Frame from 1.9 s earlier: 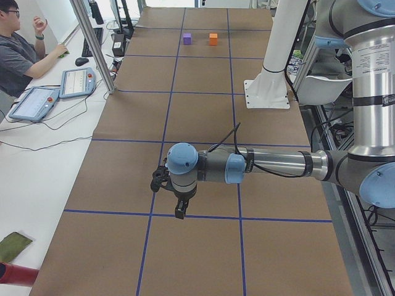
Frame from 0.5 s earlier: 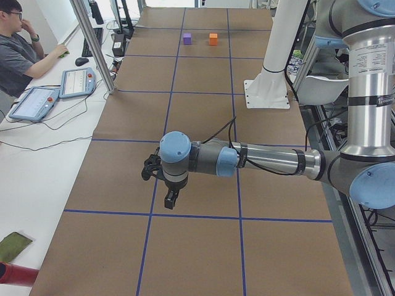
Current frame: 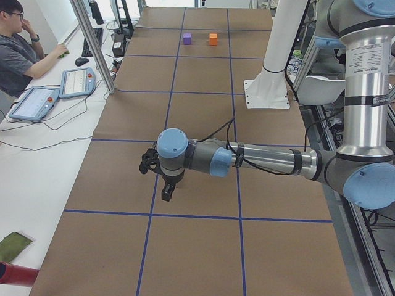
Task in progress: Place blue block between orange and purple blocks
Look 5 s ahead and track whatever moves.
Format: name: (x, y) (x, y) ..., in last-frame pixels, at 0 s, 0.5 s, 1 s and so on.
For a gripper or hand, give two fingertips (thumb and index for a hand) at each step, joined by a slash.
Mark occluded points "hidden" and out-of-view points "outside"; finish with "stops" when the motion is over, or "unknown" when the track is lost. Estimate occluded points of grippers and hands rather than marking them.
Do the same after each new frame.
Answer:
light blue block: hidden (169, 172) (169, 172) (169, 172) (169, 172) (168, 155) (168, 129) (181, 106) (199, 86) (198, 89) (197, 91)
human hand on the left: (22, 23)/(20, 20) (22, 23)/(20, 20) (22, 23)/(20, 20) (22, 23)/(20, 20) (22, 23)/(20, 20) (22, 23)/(20, 20) (22, 23)/(20, 20) (23, 23)/(21, 19) (24, 23)/(22, 19) (33, 20)/(35, 17) (44, 23)/(48, 20)
robot's left gripper: (170, 187)/(178, 168) (172, 179)/(177, 162) (167, 177)/(172, 161) (169, 176)/(173, 161) (171, 180)/(175, 166) (166, 167)/(169, 158) (167, 138)/(169, 130) (187, 102)/(187, 96) (202, 90)/(203, 85) (200, 94)/(201, 87) (193, 88)/(194, 78)

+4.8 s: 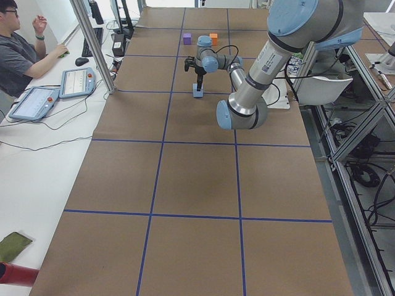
light blue block: (197, 91) (197, 91) (197, 91) hidden hidden (197, 91) (197, 91) (197, 91) (195, 78) (193, 65) (192, 53)
human hand on the left: (38, 18)/(42, 16) (51, 28)/(55, 25) (60, 35)/(64, 31) outside outside outside outside outside outside outside outside
robot's left gripper: (198, 92)/(199, 82) (186, 87)/(189, 77) (172, 114)/(180, 103) (158, 164)/(170, 149) (161, 215)/(173, 194) (171, 221)/(181, 198) (173, 221)/(182, 198) (174, 221)/(183, 198) (174, 221)/(183, 198) (174, 221)/(182, 197) (171, 219)/(177, 195)
robot's right gripper: (201, 7)/(200, 2) (199, 7)/(197, 3) (196, 13)/(194, 9) (193, 29)/(193, 26) (197, 54)/(197, 48) (198, 80)/(198, 72) (197, 91)/(197, 82) (197, 95)/(197, 86) (197, 95)/(196, 89) (192, 80)/(191, 75) (191, 50)/(190, 46)

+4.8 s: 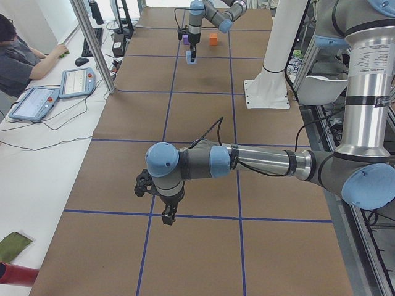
light blue block: (191, 57) (194, 47) (196, 37) (198, 31) (199, 35) (199, 39) stops
robot's left gripper: (173, 220)/(180, 196) (169, 218)/(176, 195) (169, 218)/(175, 194) (169, 218)/(175, 194) (168, 217)/(175, 194) (169, 217)/(175, 194) (169, 217)/(175, 194) (168, 217)/(175, 194) (169, 217)/(175, 194) (170, 215)/(176, 192) (168, 213)/(175, 189)
robot's right gripper: (191, 63)/(190, 58) (191, 39)/(190, 35) (196, 33)/(195, 30) (197, 37)/(197, 34) (198, 43)/(198, 40) (199, 43)/(199, 38) (198, 32)/(197, 28) (200, 10)/(198, 5) (203, 6)/(202, 1) stops

